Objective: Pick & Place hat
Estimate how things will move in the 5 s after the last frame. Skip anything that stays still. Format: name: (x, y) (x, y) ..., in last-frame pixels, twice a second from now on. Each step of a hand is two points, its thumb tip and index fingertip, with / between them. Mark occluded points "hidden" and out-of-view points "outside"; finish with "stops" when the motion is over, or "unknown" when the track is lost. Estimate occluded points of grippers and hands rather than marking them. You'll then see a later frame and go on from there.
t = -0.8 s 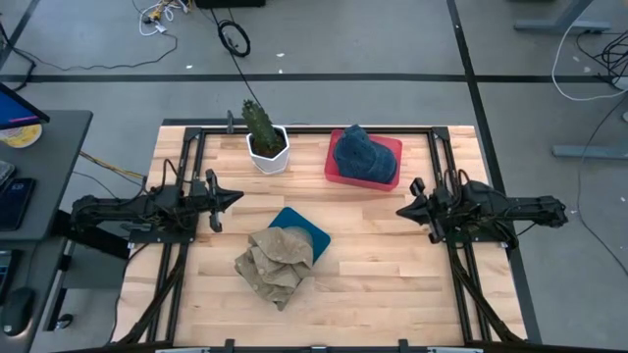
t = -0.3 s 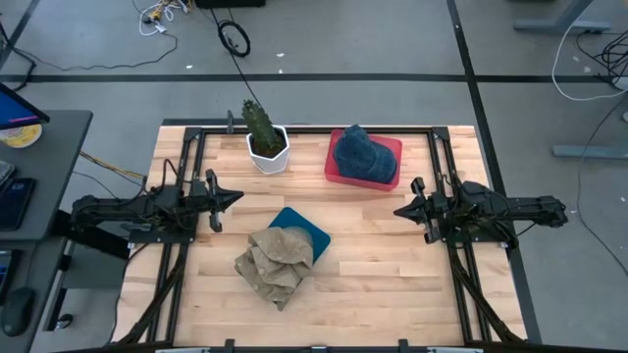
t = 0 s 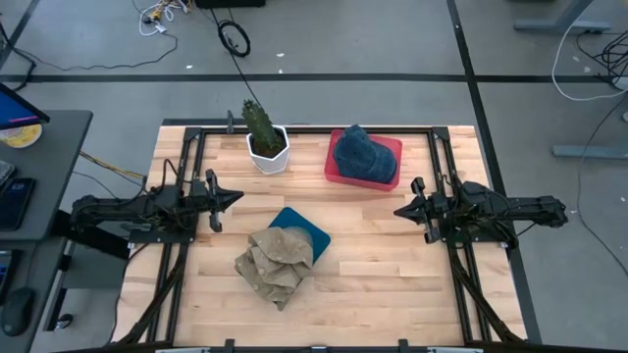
human hand: outside outside outside outside (0, 345)/(8, 333) (0, 322)/(20, 302) (0, 322)/(15, 302) (0, 322)/(9, 302) stops

